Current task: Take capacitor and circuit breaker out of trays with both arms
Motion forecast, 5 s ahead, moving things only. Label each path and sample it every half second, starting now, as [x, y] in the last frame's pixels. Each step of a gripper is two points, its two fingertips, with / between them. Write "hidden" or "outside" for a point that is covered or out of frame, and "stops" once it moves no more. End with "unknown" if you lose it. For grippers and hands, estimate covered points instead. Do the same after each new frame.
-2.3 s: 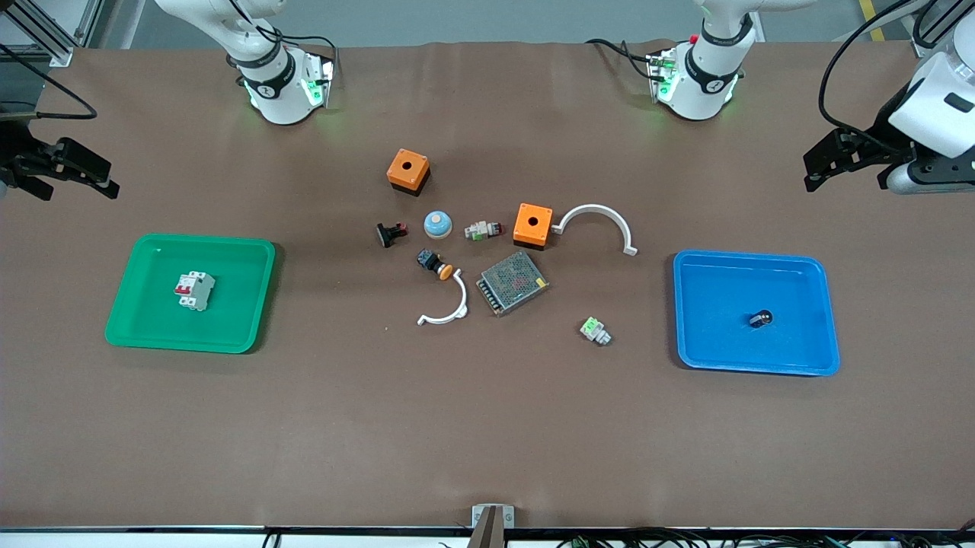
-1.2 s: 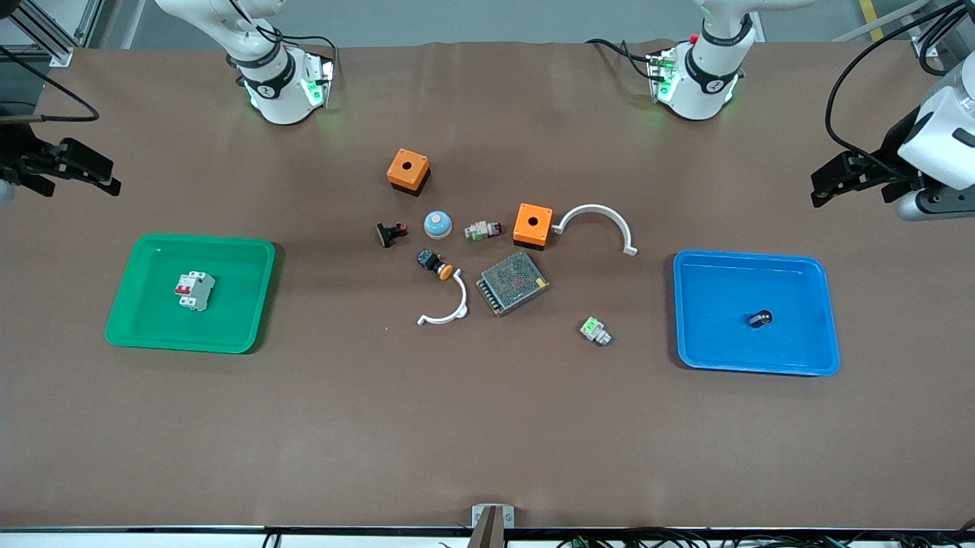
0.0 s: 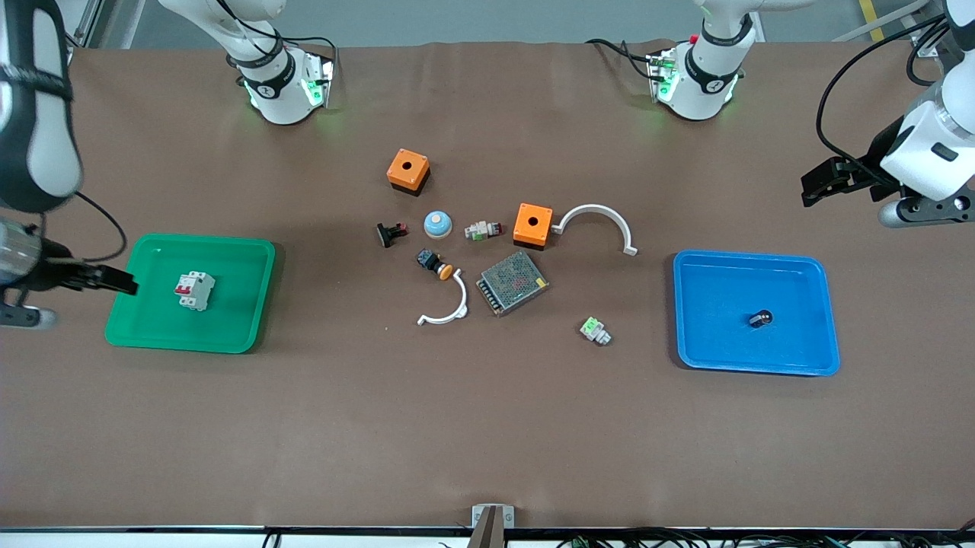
white and red circuit breaker: [195, 291] [195, 291] [195, 291] [197, 291] [261, 291] [326, 292] [378, 294] [404, 291] stops
robot's left gripper: [806, 202]/[868, 197] [805, 205]/[866, 199] [792, 208]/[851, 199] [758, 212]/[817, 201] [736, 232]/[790, 220] [742, 278]/[788, 264] [743, 305]/[784, 290] [739, 322]/[777, 308] [744, 329]/[778, 315] [745, 326]/[773, 315] [752, 324]/[764, 319]
robot's right gripper: [85, 286]/[134, 290] [149, 297]/[189, 302] [170, 292]/[207, 297] [187, 293]/[202, 294] [200, 292]/[217, 294] [318, 291]/[335, 292] [372, 293]/[388, 295] [397, 291]/[413, 294] [393, 294]/[419, 297] [317, 310]/[360, 314] [187, 293]/[236, 293]

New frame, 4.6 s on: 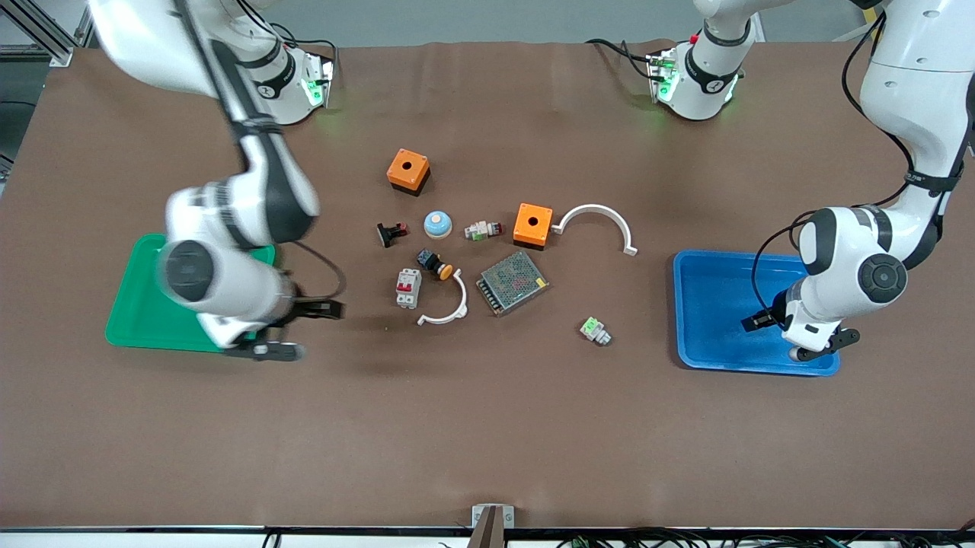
small black capacitor: [760, 318] [759, 318] [692, 307] [598, 282] [590, 283] stops
robot's left gripper: [746, 326]/[773, 315] [751, 326]/[763, 321] [683, 312]/[696, 306] [599, 283]/[611, 275] [582, 285]/[594, 278] [580, 300]/[600, 286] [616, 326]/[661, 307] [762, 344]/[824, 346] [815, 281]/[886, 283] [820, 205]/[891, 205] [815, 192]/[884, 191]
robot's right gripper: [292, 311]/[337, 314] [171, 288]/[222, 288] [113, 278]/[166, 278] [79, 282]/[135, 284] [67, 281]/[124, 284] [44, 250]/[104, 253] [35, 201]/[96, 203] [32, 172]/[94, 173] stops

